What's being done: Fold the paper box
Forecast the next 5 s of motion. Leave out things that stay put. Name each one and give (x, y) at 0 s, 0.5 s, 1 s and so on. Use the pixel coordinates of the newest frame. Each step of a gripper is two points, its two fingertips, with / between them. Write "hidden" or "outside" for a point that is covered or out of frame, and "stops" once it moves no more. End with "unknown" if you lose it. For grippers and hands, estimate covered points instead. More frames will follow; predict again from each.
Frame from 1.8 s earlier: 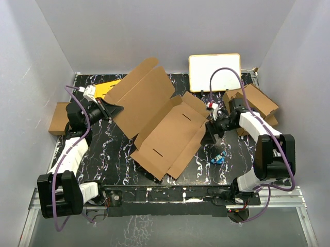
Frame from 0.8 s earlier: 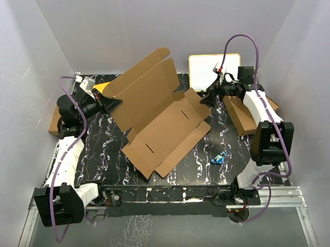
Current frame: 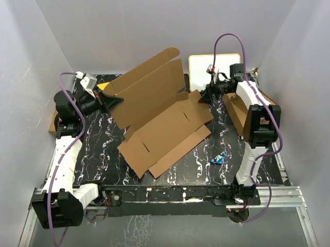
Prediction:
brown cardboard box blank: (157, 112) (156, 101) (156, 98) (158, 104) (160, 112) (161, 119) (159, 117) (151, 111) (146, 110) (145, 104) (144, 92)
robot's left gripper: (123, 98)/(124, 98) (123, 94)/(124, 94) (126, 85)/(127, 86) (131, 96)/(131, 97) (130, 99)/(131, 100) (130, 100)/(130, 100) (127, 98)/(127, 98) (121, 97)/(121, 97) (115, 101)/(115, 101) (114, 97)/(114, 97) (112, 92)/(112, 92)
robot's right gripper: (198, 101)/(202, 94) (199, 99)/(199, 99) (202, 91)/(202, 91) (201, 102)/(202, 102) (201, 107)/(203, 106) (203, 109)/(208, 101) (206, 126)/(211, 118) (201, 133)/(205, 132) (195, 131)/(201, 134) (176, 114)/(181, 116) (157, 102)/(160, 106)

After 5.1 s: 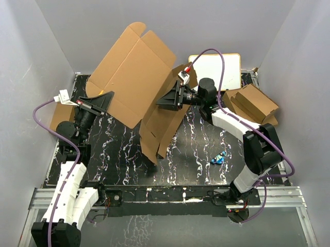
brown cardboard box blank: (144, 90) (144, 85) (143, 85) (145, 89) (147, 90) (147, 90) (148, 89) (148, 86) (150, 81) (149, 81) (148, 86)
robot's left gripper: (112, 91)/(113, 91) (122, 90)/(122, 90) (124, 92)/(124, 92) (127, 94)/(127, 94) (130, 95)/(130, 95) (130, 94)/(130, 94) (130, 92)/(130, 92) (129, 90)/(130, 90) (124, 81)/(125, 81) (113, 70)/(113, 70) (114, 80)/(114, 80)
robot's right gripper: (156, 101)/(159, 106) (156, 95)/(157, 100) (157, 98)/(157, 99) (161, 100)/(161, 103) (173, 92)/(173, 97) (174, 94)/(174, 94) (174, 92)/(175, 95) (175, 91)/(175, 95) (176, 97)/(176, 99) (192, 100)/(196, 93) (208, 107)/(214, 97)

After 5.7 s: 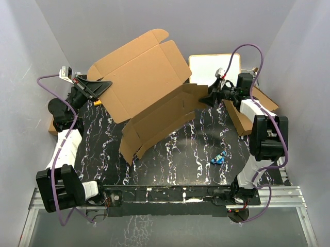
brown cardboard box blank: (146, 93) (149, 95) (151, 110) (144, 120) (146, 124) (147, 124) (147, 123) (147, 121) (148, 119) (150, 118) (151, 117)
robot's left gripper: (111, 81)/(111, 81) (108, 81)/(109, 81) (112, 92)/(113, 92) (109, 101)/(110, 101) (111, 108)/(111, 108) (112, 109)/(113, 109) (113, 108)/(114, 108) (119, 107)/(120, 107) (123, 110)/(123, 110) stops
robot's right gripper: (199, 99)/(203, 92) (207, 96)/(207, 95) (206, 108)/(207, 107) (208, 125)/(212, 111) (186, 159)/(178, 142) (180, 156)/(173, 144) (177, 150)/(174, 144) (174, 147)/(174, 146) (174, 148)/(174, 147) (171, 145)/(171, 143) (169, 143)/(169, 141)

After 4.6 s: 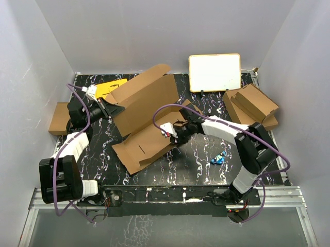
brown cardboard box blank: (151, 117) (151, 117) (152, 117) (155, 122) (158, 129) (158, 127) (157, 120) (157, 120) (158, 120) (159, 120) (161, 116)
robot's left gripper: (125, 109)/(125, 108) (125, 108)/(125, 108) (125, 108)/(125, 108) (125, 108)/(125, 108) (126, 111)/(126, 111) (123, 105)/(124, 105) (123, 100)/(123, 101) (123, 101)/(124, 101) (125, 100)/(125, 100) stops
robot's right gripper: (171, 145)/(170, 142) (169, 143)/(168, 140) (167, 142)/(167, 137) (167, 143)/(167, 135) (183, 140)/(182, 127) (198, 123)/(204, 115) (203, 119)/(210, 112) (201, 113)/(207, 104) (184, 91)/(188, 81) (180, 90)/(180, 89) (186, 86)/(186, 86)

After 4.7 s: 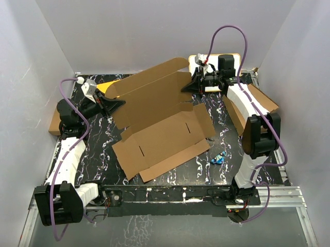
brown cardboard box blank: (159, 120) (162, 115) (162, 116) (161, 117) (162, 118) (162, 117) (158, 116) (153, 113) (152, 111) (152, 108) (153, 104)
robot's left gripper: (125, 100)/(125, 101) (124, 98)/(127, 102) (117, 86)/(124, 93) (125, 90)/(129, 93) (128, 93)/(128, 94) (128, 93)/(128, 94) (126, 98)/(126, 98) (122, 95)/(122, 95) (124, 94)/(124, 95) (124, 93)/(124, 93) (125, 86)/(126, 87)
robot's right gripper: (181, 89)/(181, 89) (186, 87)/(186, 86) (185, 89)/(185, 88) (184, 89)/(184, 89) (184, 90)/(184, 89) (184, 89)/(184, 88) (185, 94)/(188, 83) (204, 112)/(210, 102) (202, 112)/(208, 103) (198, 107)/(198, 106) (197, 99)/(197, 98)

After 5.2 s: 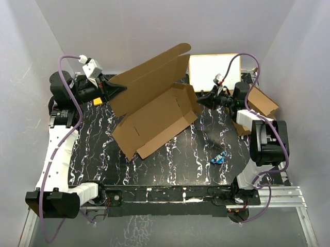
brown cardboard box blank: (154, 101) (157, 114) (159, 119) (160, 124) (160, 126) (160, 123) (160, 117) (159, 93) (157, 103) (156, 104) (156, 109)
robot's left gripper: (127, 86)/(128, 87) (131, 97)/(132, 97) (132, 98)/(132, 98) (131, 97)/(131, 97) (131, 96)/(131, 97) (131, 95)/(131, 96) (130, 90)/(130, 90) (129, 79)/(130, 80) (132, 90)/(132, 91) (131, 94)/(131, 95) (130, 101)/(130, 101)
robot's right gripper: (197, 100)/(197, 100) (200, 112)/(200, 111) (202, 104)/(205, 101) (201, 110)/(205, 104) (203, 115)/(205, 109) (203, 118)/(207, 111) (202, 111)/(202, 111) (199, 90)/(199, 90) (195, 106)/(196, 105) (195, 111)/(196, 110) (193, 118)/(195, 115)

